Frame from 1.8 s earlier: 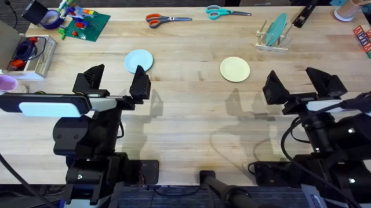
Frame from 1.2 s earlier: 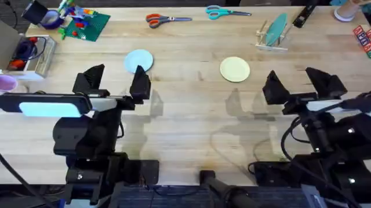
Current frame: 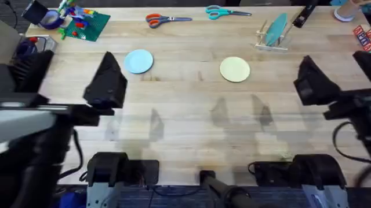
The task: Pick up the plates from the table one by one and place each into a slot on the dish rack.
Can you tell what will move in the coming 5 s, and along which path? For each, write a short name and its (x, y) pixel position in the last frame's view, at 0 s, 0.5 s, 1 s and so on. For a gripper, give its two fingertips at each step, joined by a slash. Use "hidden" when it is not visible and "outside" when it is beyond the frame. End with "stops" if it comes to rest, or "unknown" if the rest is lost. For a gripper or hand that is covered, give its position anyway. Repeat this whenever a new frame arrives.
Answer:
robot's left gripper: (50, 51)/(104, 52) (50, 23)/(105, 25) (83, 18)/(126, 17) (104, 23)/(120, 23) (120, 24)/(120, 24) (153, 26)/(153, 26) (193, 37)/(193, 37) (219, 48)/(219, 48) (235, 54)/(235, 54) (232, 61)/(232, 61) (228, 56)/(228, 56)
robot's right gripper: (310, 58)/(356, 55) (325, 51)/outside (312, 52)/(357, 50) (306, 51)/(349, 50) stops

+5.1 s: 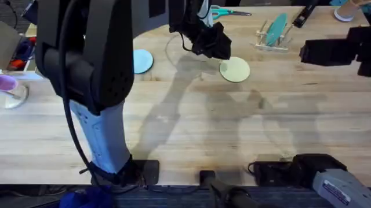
robot's left gripper: (228, 56)/(228, 56) (227, 58)/(227, 58) (225, 67)/(225, 67) stops
robot's right gripper: (306, 51)/(349, 50) (306, 51)/(349, 50) (306, 51)/(349, 50) (306, 51)/(349, 50) (278, 54)/(309, 56) (263, 59)/(287, 64) (261, 52)/(280, 60) (249, 57)/(265, 68) (242, 52)/(257, 63) (237, 57)/(252, 67) (239, 59)/(250, 66)

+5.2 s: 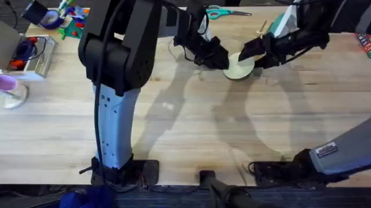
pale yellow plate: (239, 66) (238, 64) (239, 62) (254, 51) (269, 41) (284, 36) (299, 34) stops
robot's left gripper: (227, 66)/(227, 66) (227, 66)/(227, 66) (227, 63)/(227, 63) (215, 51)/(215, 51) (199, 29)/(199, 29) (168, 23)/(169, 23) (147, 26)/(147, 26) (137, 30)/(150, 32) (123, 32)/(163, 37) (122, 37)/(162, 42) (122, 37)/(162, 42)
robot's right gripper: (241, 60)/(248, 65) (245, 61)/(245, 61) (245, 59)/(245, 59) (251, 53)/(251, 53) (273, 36)/(273, 36) (297, 27)/(298, 27) (311, 31)/(311, 31) stops

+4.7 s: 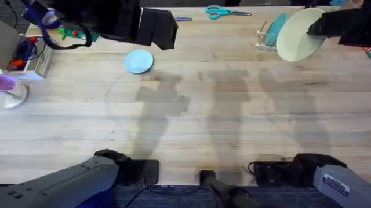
pale yellow plate: (301, 34) (301, 35) (302, 34) (310, 25) (318, 16) (317, 12) (310, 12) (303, 12) (300, 14) (298, 17) (294, 20)
robot's right gripper: (314, 31)/(314, 31) (314, 31)/(314, 31) (313, 32)/(313, 32) (345, 16)/(345, 16) (342, 8)/(342, 8) (329, 4)/(329, 4) (322, 7)/(322, 7) (317, 6)/(317, 6) (314, 8)/(314, 8) (310, 11)/(310, 11) (308, 13)/(308, 13)

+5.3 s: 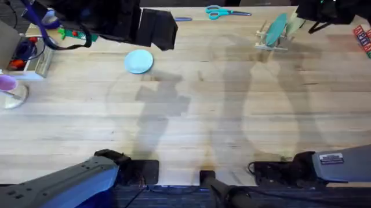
pale yellow plate: (294, 20) (291, 21) (288, 24) (286, 27) (283, 30) stops
robot's right gripper: (308, 12)/(308, 12) (304, 11)/(304, 11) (300, 16)/(300, 16) (300, 17)/(300, 17) (297, 19)/(299, 19) (296, 18)/(300, 19) (305, 7)/(311, 8) (304, 4)/(327, 9) (290, 32)/(326, 28) stops

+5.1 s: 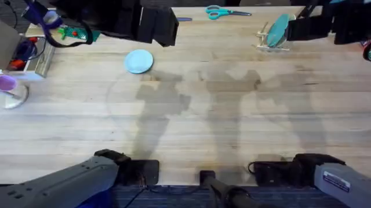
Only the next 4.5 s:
robot's left gripper: (122, 33)/(163, 39) (140, 38)/(143, 38) (139, 48)/(139, 48) (123, 44)/(123, 44) (122, 42)/(122, 42) (130, 56)/(130, 56) (136, 64)/(136, 64) (123, 61)/(123, 61) (115, 48)/(115, 48) (120, 58)/(120, 58)

